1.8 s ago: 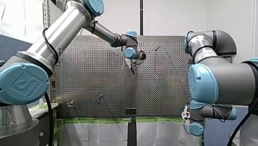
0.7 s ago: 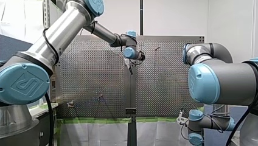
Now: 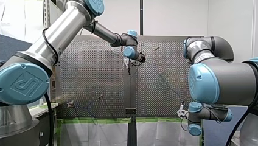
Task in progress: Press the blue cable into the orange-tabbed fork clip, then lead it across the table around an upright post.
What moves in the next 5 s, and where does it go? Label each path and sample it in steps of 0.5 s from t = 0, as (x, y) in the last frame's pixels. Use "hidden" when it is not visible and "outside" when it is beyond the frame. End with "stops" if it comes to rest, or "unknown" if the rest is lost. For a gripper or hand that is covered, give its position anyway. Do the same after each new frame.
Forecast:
thin blue cable: (131, 80) (131, 81) (129, 76) (129, 73) (129, 70) (129, 68) stops
robot's left gripper: (144, 59) (143, 62) (142, 51) (142, 47) (141, 47) (143, 40) (144, 37) (146, 38) (147, 39) (143, 40) (143, 40)

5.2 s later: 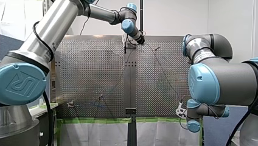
thin blue cable: (129, 68) (128, 69) (127, 71) (126, 72) (125, 73) (125, 75) stops
robot's left gripper: (143, 41) (141, 44) (139, 45) (137, 46) (138, 46) (141, 45) (139, 45) stops
robot's right gripper: (191, 108) (190, 106) (185, 98) (181, 86) (179, 76) (179, 64) (180, 53) (179, 42) (182, 40) (187, 39) (189, 47)

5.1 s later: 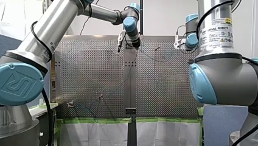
thin blue cable: (127, 76) (127, 76) (127, 76) (127, 77) (129, 82) (131, 87) (131, 89) stops
robot's left gripper: (138, 46) (136, 45) (137, 45) (139, 46) (140, 53) (143, 62) (147, 62) (152, 59) (155, 52) (152, 42) (152, 45)
robot's right gripper: (189, 47) (186, 49) (182, 50) (179, 48) (179, 46) (178, 46) (178, 44) (176, 43) (174, 38) (171, 41) (170, 41)

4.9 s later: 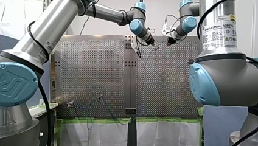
robot's left gripper: (152, 42) (153, 52) (152, 50) (156, 46) (161, 51) (168, 57) (166, 55) (165, 55) (159, 51) (154, 51) (155, 49)

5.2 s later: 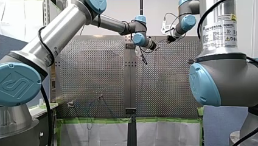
thin blue cable: (130, 89) (130, 88) (130, 86) (130, 86) (130, 87) (130, 88) (130, 88) (130, 86) (130, 85) (130, 84) (130, 82)
robot's left gripper: (154, 46) (152, 44) (152, 44) (153, 44) (149, 45) (149, 53) (147, 54) (145, 55) (147, 62) (144, 62) (142, 61)
robot's right gripper: (170, 39) (171, 39) (173, 36) (173, 38) (174, 42) (176, 48) (179, 54) (179, 67) (181, 73) (182, 83) (185, 89)

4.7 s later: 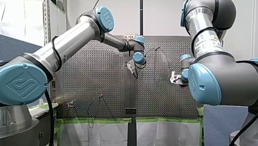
thin blue cable: (130, 83) (131, 82) (131, 80) (131, 78) (131, 77) (131, 77) (132, 77) (132, 76) (131, 73) stops
robot's left gripper: (143, 61) (142, 61) (142, 61) (141, 61) (141, 61) (141, 62) (142, 65) (146, 61) (146, 51) (151, 48) (156, 46)
robot's right gripper: (183, 85) (185, 91) (186, 97) (188, 102) (187, 108) (187, 112) (187, 113) (186, 113) stops

